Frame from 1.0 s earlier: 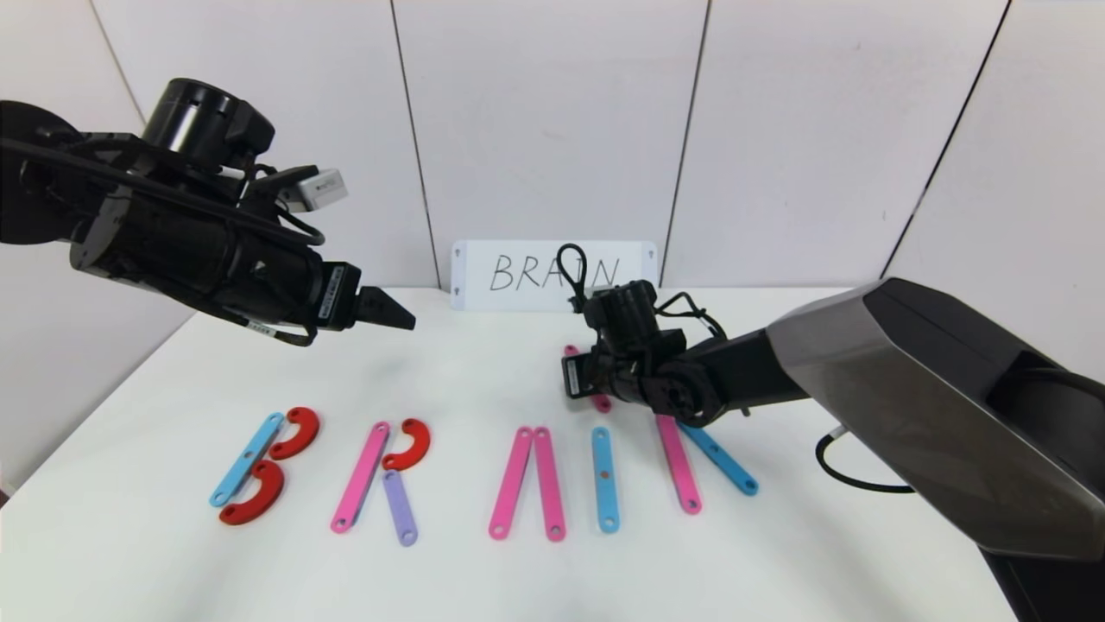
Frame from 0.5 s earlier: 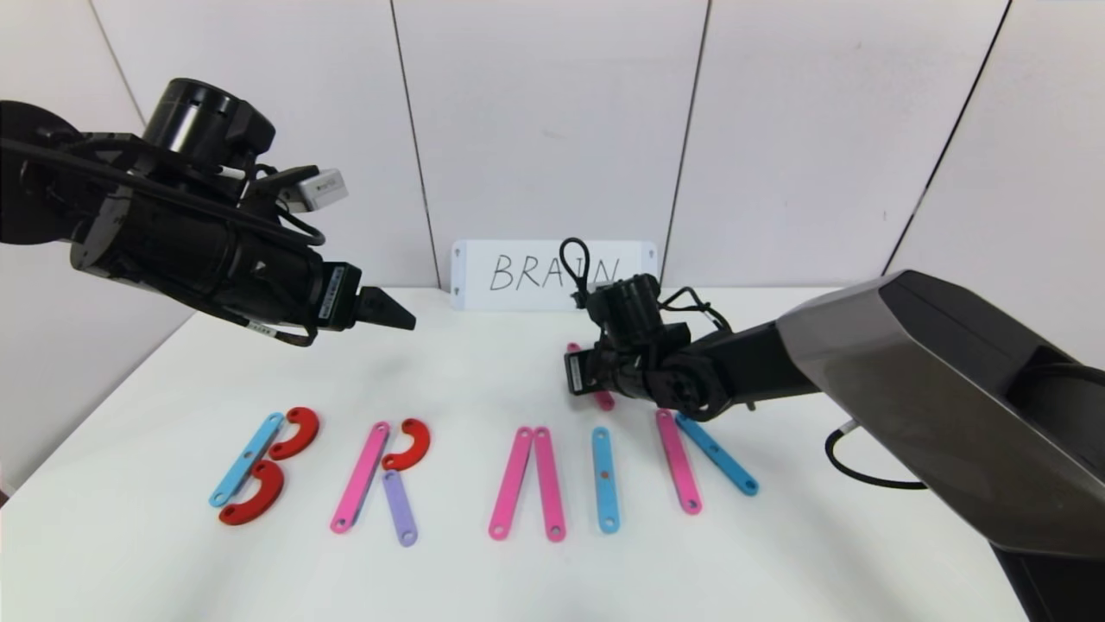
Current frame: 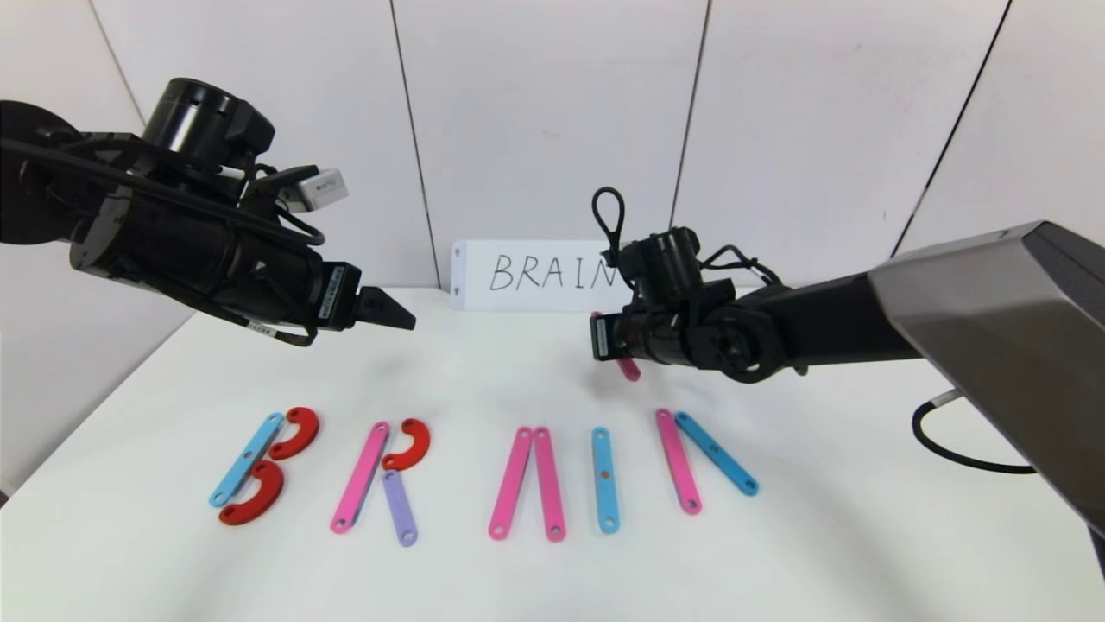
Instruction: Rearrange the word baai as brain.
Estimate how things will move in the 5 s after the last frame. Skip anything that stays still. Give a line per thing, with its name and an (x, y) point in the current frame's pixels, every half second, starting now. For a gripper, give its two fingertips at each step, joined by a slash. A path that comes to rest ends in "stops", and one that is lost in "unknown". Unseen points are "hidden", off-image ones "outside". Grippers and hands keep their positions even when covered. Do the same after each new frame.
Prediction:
pink strip: (615, 346) (687, 376) (742, 416) (760, 440) (761, 453) (758, 454) (754, 452) stops
robot's left gripper: (333, 316)/(406, 322) (333, 316)/(406, 322) (338, 321)/(411, 328) (339, 321)/(412, 329) (339, 321)/(411, 329) (339, 322)/(412, 330) (340, 322)/(412, 330) (341, 323)/(413, 330) (340, 323)/(413, 331) (328, 317)/(401, 327) (271, 339)/(350, 356)
robot's right gripper: (606, 330)/(615, 329) (671, 353)/(681, 353) (735, 394)/(746, 395) (753, 420)/(763, 420) (750, 431)/(761, 432) (746, 425)/(756, 426) (744, 425)/(756, 426) (726, 421)/(777, 424) (715, 395)/(789, 398) (729, 381)/(806, 382) (812, 397)/(900, 396)

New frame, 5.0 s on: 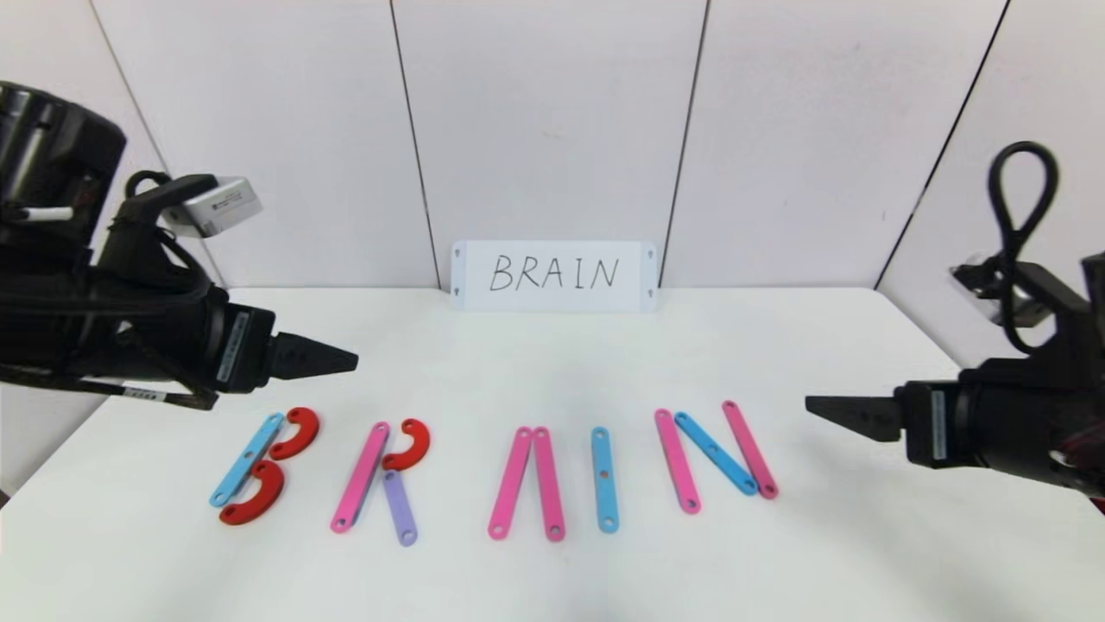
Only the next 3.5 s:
robot's left gripper: (271, 339)/(350, 356) (137, 419)/(230, 451) outside/(74, 579) outside outside outside outside outside
robot's right gripper: (812, 397)/(900, 396) (964, 456)/(1059, 447) outside outside outside outside outside outside

